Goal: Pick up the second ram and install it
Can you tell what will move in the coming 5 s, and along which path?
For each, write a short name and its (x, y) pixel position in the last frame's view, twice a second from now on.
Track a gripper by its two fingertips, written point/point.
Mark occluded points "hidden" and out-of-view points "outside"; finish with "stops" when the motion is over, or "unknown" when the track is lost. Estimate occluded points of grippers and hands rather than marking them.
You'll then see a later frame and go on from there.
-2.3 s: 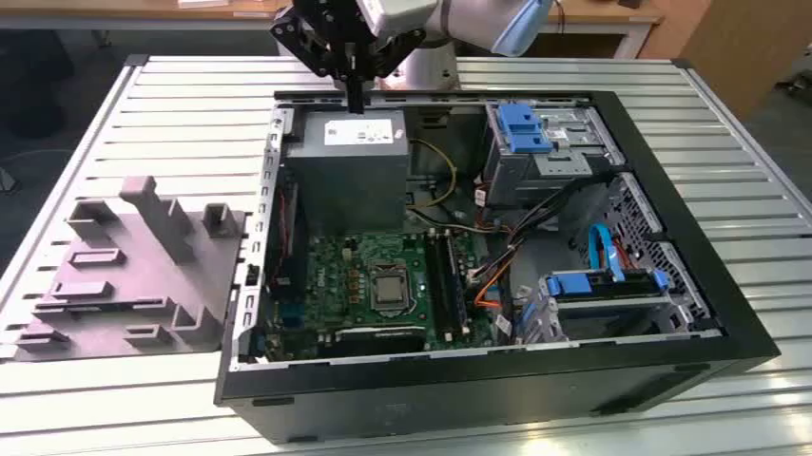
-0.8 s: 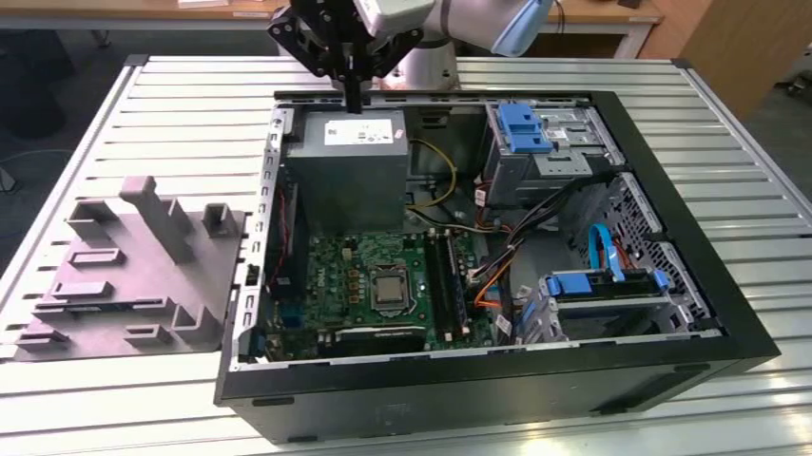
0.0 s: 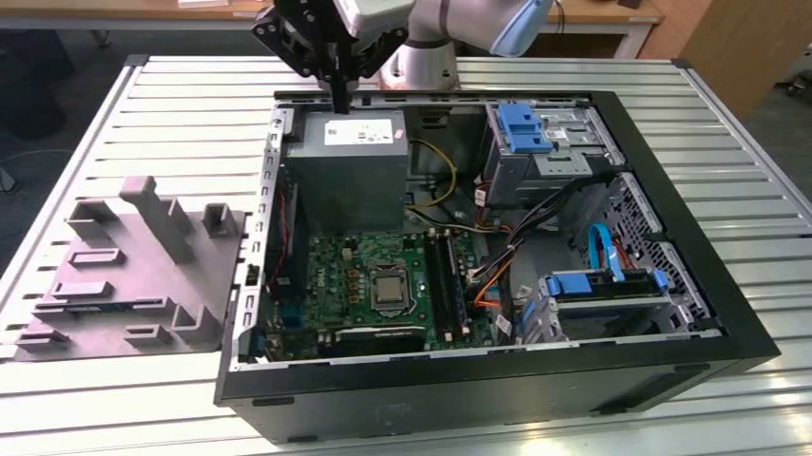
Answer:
gripper: (345, 119)/(345, 119) (335, 120)/(334, 120) (322, 121)/(321, 121) (310, 122)/(309, 122) (300, 124)/(300, 124) (290, 126)/(290, 126) (278, 129)/(277, 129) (266, 131)/(265, 131) (253, 134)/(252, 134) (242, 137)/(241, 137) (230, 140)/(230, 140)

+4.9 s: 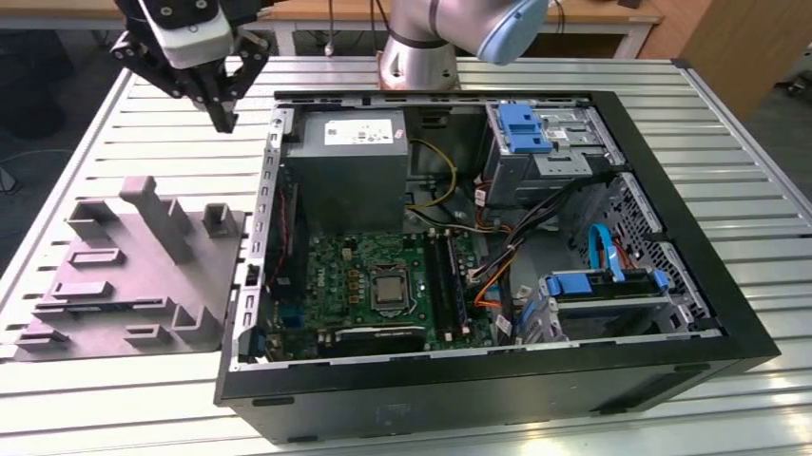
gripper: (233, 139)/(232, 139) (221, 142)/(221, 142) (210, 146)/(210, 146) (198, 150)/(197, 150) (187, 154)/(186, 154) (178, 158)/(177, 158) (170, 162)/(169, 162) (162, 167)/(162, 167) (156, 172)/(155, 172) (149, 178)/(148, 178) (142, 184)/(141, 184)

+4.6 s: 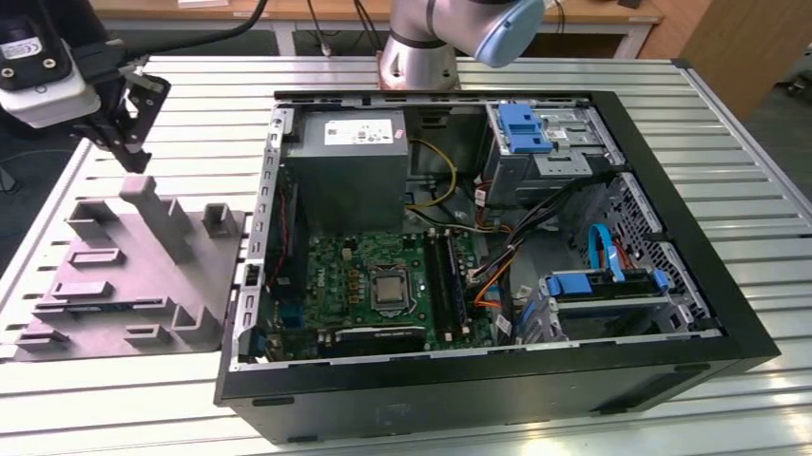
gripper: (147, 179)/(147, 179) (140, 185)/(140, 185) (133, 191)/(132, 191) (125, 197)/(124, 197) (117, 202)/(116, 202) (110, 209)/(110, 209) (107, 215)/(107, 215) (103, 223)/(102, 223) (99, 230)/(99, 230) (97, 236)/(96, 236) (94, 242)/(93, 242)

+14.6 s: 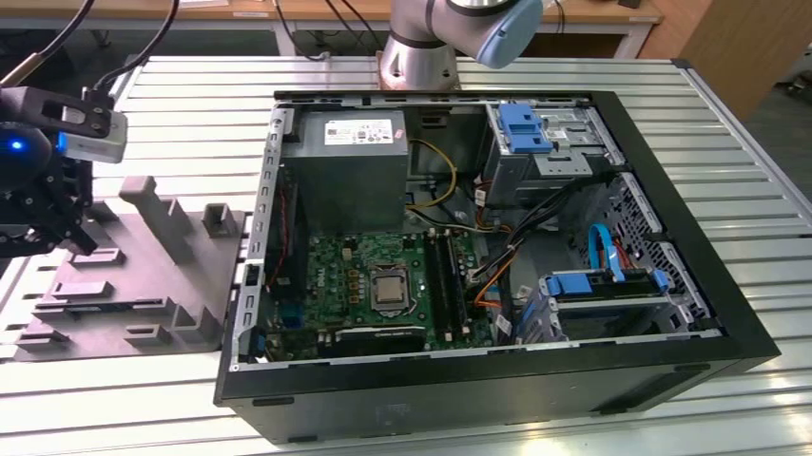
gripper: (94, 261)/(94, 261) (95, 262)/(95, 263) (94, 263)/(94, 264) (92, 265)/(92, 265) (93, 266)/(93, 267) (95, 269)/(95, 269) (94, 271)/(94, 272) (92, 274)/(92, 275) (91, 278)/(91, 278) (90, 284)/(90, 285) (89, 289)/(89, 290)

